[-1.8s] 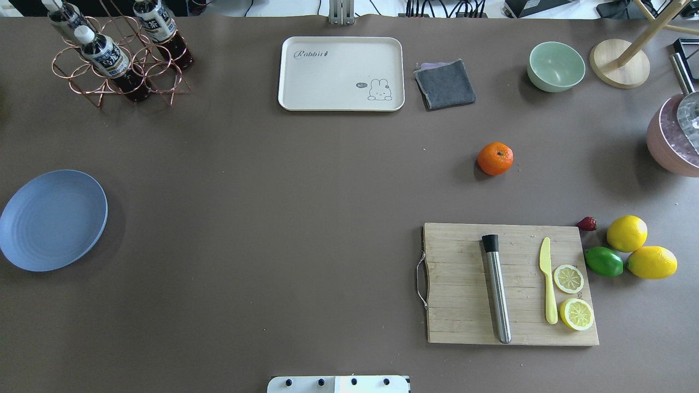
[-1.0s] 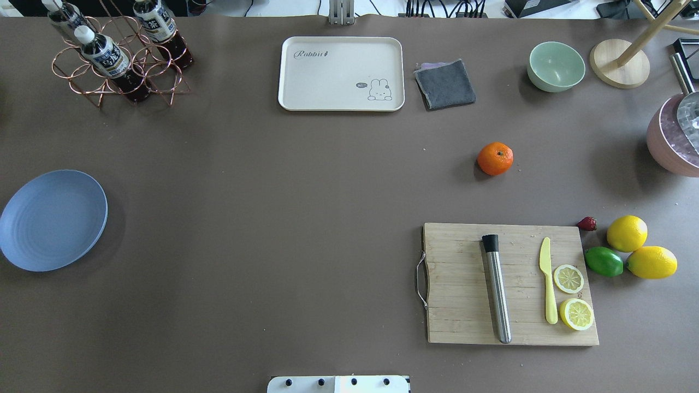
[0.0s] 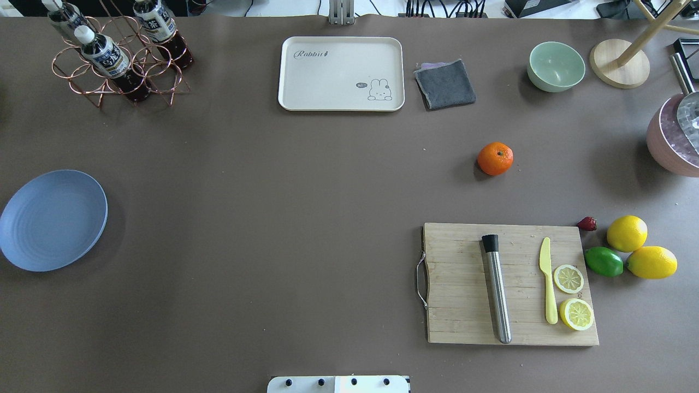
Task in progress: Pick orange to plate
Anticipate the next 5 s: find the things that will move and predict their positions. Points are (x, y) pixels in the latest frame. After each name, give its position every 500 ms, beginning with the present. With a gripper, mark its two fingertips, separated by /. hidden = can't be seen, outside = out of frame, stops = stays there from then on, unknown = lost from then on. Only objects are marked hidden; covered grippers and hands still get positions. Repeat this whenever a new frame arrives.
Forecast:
blue plate: (52, 221) (52, 221) (52, 221) (52, 221) (52, 221) (52, 221) (52, 221) (53, 220) (61, 217) (76, 206) (167, 180)
robot's left gripper: outside outside outside outside outside outside outside/(26, 183) outside/(22, 196) (8, 201)/(16, 203) (23, 198)/(24, 199) (98, 169)/(99, 169)
robot's right gripper: outside outside outside outside outside outside outside outside outside (692, 153)/outside (602, 118)/(642, 114)

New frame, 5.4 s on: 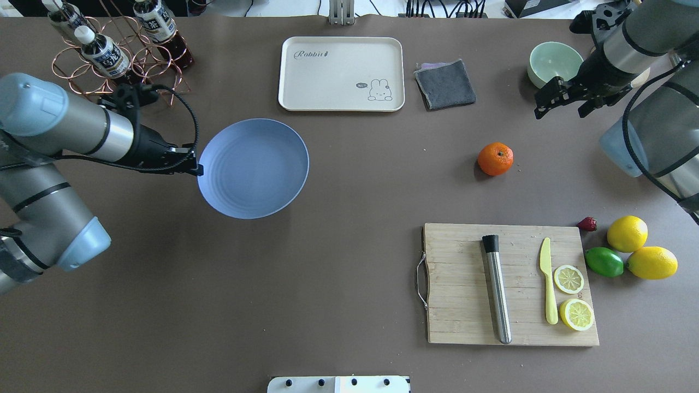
blue plate: (253, 168) (296, 185) (323, 198) (341, 209) stops
orange: (495, 158) (495, 158) (495, 158) (495, 158) (491, 156) (452, 160) (377, 200) (343, 220) stops
robot's left gripper: (194, 170)/(195, 170) (265, 199)/(267, 199) (284, 211)/(286, 211) (288, 213)/(289, 213) (285, 214)/(294, 212) (262, 204)/(298, 198) (242, 190)/(279, 185) (239, 191)/(276, 186) (238, 190)/(275, 185) (176, 164)/(214, 160) (39, 141)/(76, 145)
robot's right gripper: (538, 116)/(578, 115) (501, 132)/(540, 129) (487, 144)/(523, 140) (481, 155)/(517, 151) (476, 156)/(505, 153) (409, 164)/(442, 166) (342, 207)/(376, 211) (326, 215)/(358, 218) (326, 208)/(366, 214) (432, 158)/(474, 163) (612, 132)/(654, 129)

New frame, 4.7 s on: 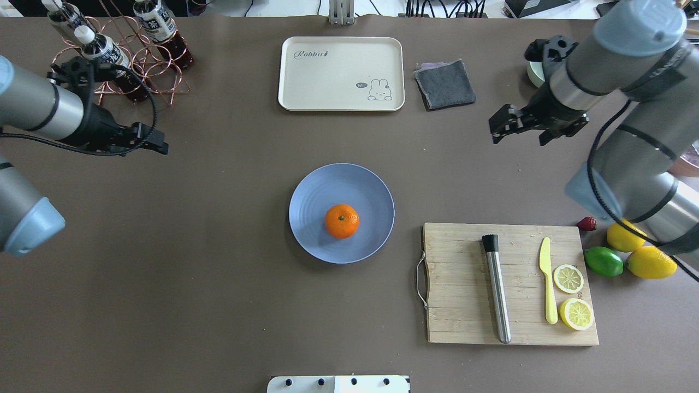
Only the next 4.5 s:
robot's left gripper: (129, 152)/(167, 150) outside/(16, 155) outside outside outside outside outside outside outside outside
robot's right gripper: (497, 141)/(540, 142) (676, 137)/outside outside outside outside outside outside outside outside outside

